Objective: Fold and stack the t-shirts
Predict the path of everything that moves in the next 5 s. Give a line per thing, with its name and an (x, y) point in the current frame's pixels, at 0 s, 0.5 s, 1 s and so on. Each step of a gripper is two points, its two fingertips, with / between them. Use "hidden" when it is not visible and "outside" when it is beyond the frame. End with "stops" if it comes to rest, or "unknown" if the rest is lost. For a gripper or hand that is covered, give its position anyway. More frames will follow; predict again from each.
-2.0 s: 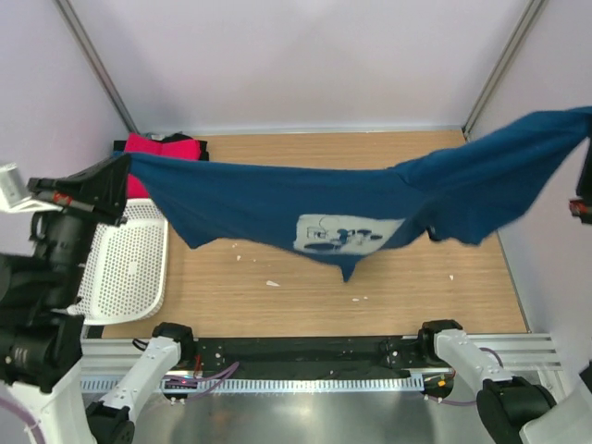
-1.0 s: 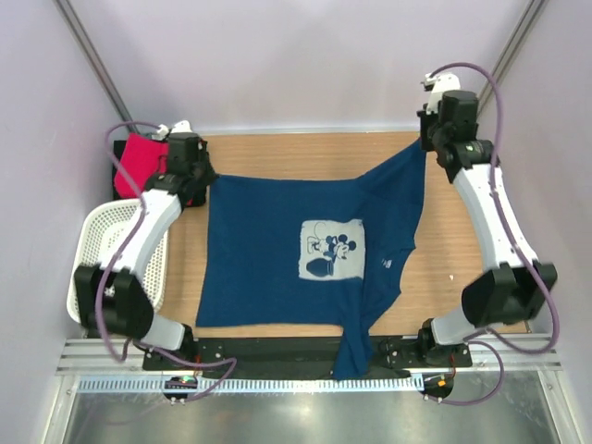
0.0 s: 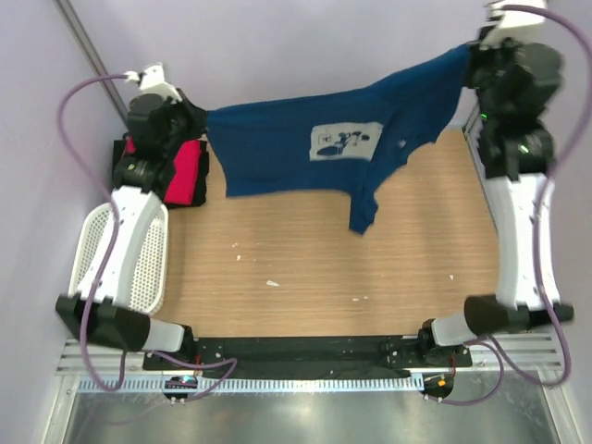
blue Mickey Mouse t-shirt: (340, 139) (350, 136) (325, 174) (324, 203) (317, 223) (313, 234) (313, 228) (313, 228) (313, 235) (313, 243) (313, 245)
robot's left gripper: (203, 111)/(203, 111) (129, 108)/(130, 108) (68, 122)/(68, 122) (147, 123)/(148, 123) (216, 170)/(216, 170) (228, 150)/(228, 150) (221, 148)/(221, 148) (220, 160)/(221, 160) (216, 166)/(216, 166) (215, 182)/(215, 182) (214, 191)/(214, 191)
robot's right gripper: (476, 43)/(476, 43) (564, 29)/(564, 29) outside (540, 60)/(540, 60) (434, 146)/(434, 146) (422, 138)/(422, 138) (412, 119)/(412, 119) (414, 131)/(414, 131) (419, 153)/(419, 153) (416, 192)/(416, 192) (414, 207)/(414, 207)

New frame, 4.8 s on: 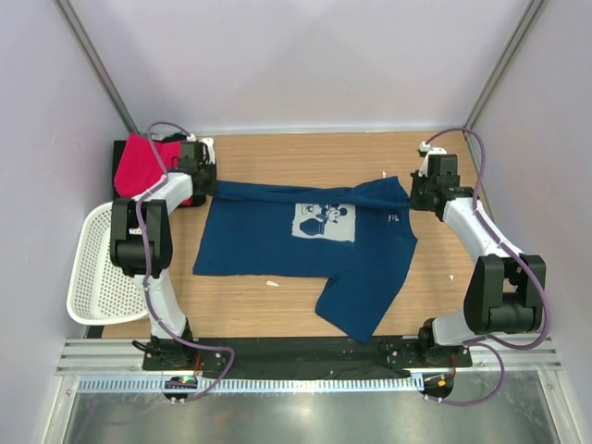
robot's left gripper: (214, 190)/(214, 190) (214, 196)/(214, 196) (206, 197)/(220, 198) (225, 170)/(248, 166) (245, 194)/(264, 190) (245, 196)/(265, 192) (244, 197)/(264, 193) (243, 198)/(263, 194) (275, 197)/(296, 195) (278, 205)/(300, 203) (282, 207)/(304, 206)
robot's right gripper: (414, 202)/(414, 202) (412, 215)/(412, 215) (396, 227)/(414, 229) (371, 200)/(396, 203) (363, 203)/(383, 205) (367, 202)/(380, 204) (370, 202)/(371, 202) (347, 239)/(366, 242) (366, 203)/(384, 208) (363, 225)/(377, 227) (384, 244)/(396, 247)

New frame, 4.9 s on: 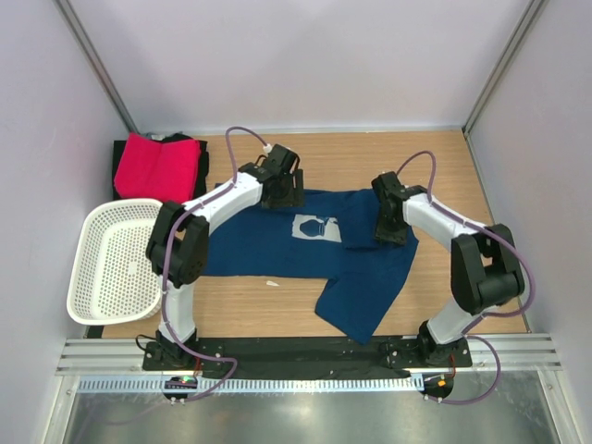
blue Mickey Mouse t-shirt: (313, 246) (313, 246) (313, 246) (314, 245) (316, 244) (316, 244) (318, 243) (323, 221) (324, 215) stops
robot's left gripper: (280, 207)/(302, 206) (304, 195)/(326, 196) (248, 182)/(265, 177) (236, 190)/(252, 184) (230, 184)/(246, 178) (231, 177)/(251, 171) (230, 203)/(247, 197) (233, 188)/(250, 183) (227, 178)/(247, 171) (207, 242)/(225, 229) (210, 252)/(222, 240)
robot's right gripper: (381, 243)/(393, 246) (390, 245)/(405, 250) (374, 204)/(387, 209) (381, 206)/(395, 212) (389, 205)/(404, 210) (388, 177)/(405, 183) (389, 197)/(405, 203) (392, 173)/(407, 178) (389, 151)/(413, 159) (404, 221)/(428, 238) (394, 258)/(416, 274)

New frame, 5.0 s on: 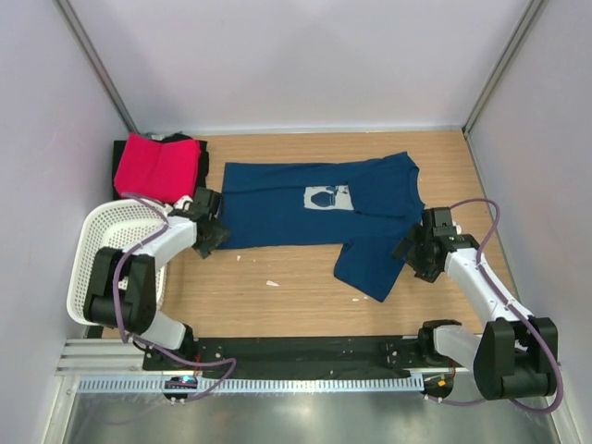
blue Mickey Mouse t-shirt: (324, 215) (324, 215) (324, 215) (324, 215) (324, 215) (321, 207) (321, 201) (321, 195) (321, 192) stops
robot's left gripper: (210, 251)/(222, 240) (211, 246)/(218, 238) (214, 241)/(215, 240) (214, 240)/(214, 240) (214, 240)/(214, 240) (213, 233)/(213, 233) (215, 217)/(215, 217) (216, 206)/(216, 206) (215, 195)/(215, 195) stops
robot's right gripper: (394, 258)/(415, 274) (378, 267)/(399, 282) (375, 283)/(396, 296) (376, 296)/(391, 304) (383, 294)/(384, 295) (383, 241)/(383, 241) (394, 202)/(394, 203) (393, 179)/(394, 179) (394, 161)/(394, 162) (393, 158)/(393, 158) (388, 158)/(389, 159)

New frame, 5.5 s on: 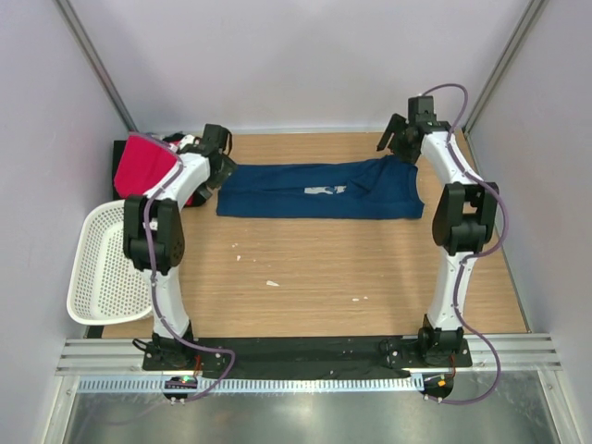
robot's left gripper: (211, 194)/(229, 175) (242, 203)/(268, 190) (245, 207)/(269, 195) (247, 212)/(272, 200) (248, 217)/(273, 205) stops
robot's right gripper: (378, 151)/(397, 160) (370, 192)/(375, 194) (366, 184)/(369, 185) (361, 170)/(361, 170) (361, 181)/(373, 184) (363, 186)/(373, 189) (363, 189)/(369, 190) (364, 173)/(364, 173) (340, 161)/(353, 163) (357, 148)/(377, 150) (374, 183)/(377, 183)

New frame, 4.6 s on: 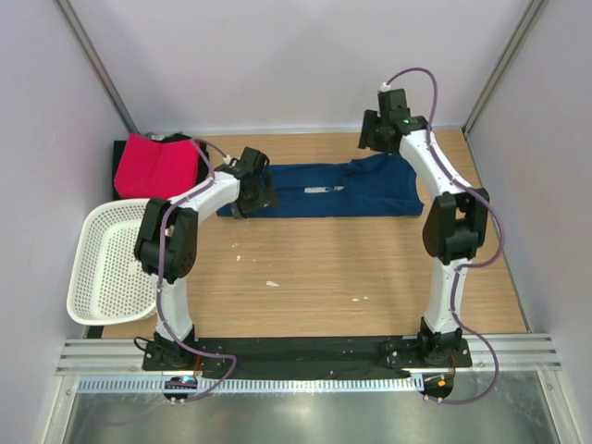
blue Mickey Mouse t-shirt: (321, 188) (321, 188) (321, 188) (321, 188) (321, 188) (319, 192) (310, 210) (301, 229) (298, 234) (298, 238) (300, 241)
robot's left gripper: (248, 216)/(273, 206) (247, 216)/(272, 207) (246, 217)/(271, 207) (243, 215)/(268, 206) (246, 174)/(272, 170) (248, 192)/(273, 191) (266, 255)/(294, 254) (290, 289)/(319, 295) (286, 285)/(317, 289) (283, 296)/(313, 295) (291, 312)/(322, 307)
robot's right gripper: (362, 147)/(380, 150) (374, 183)/(376, 184) (363, 162)/(379, 167) (361, 163)/(388, 171) (370, 183)/(396, 194) (370, 183)/(395, 195) (349, 158)/(374, 167) (303, 159)/(328, 162) (301, 162)/(328, 165) (299, 179)/(325, 182) (292, 174)/(318, 176)

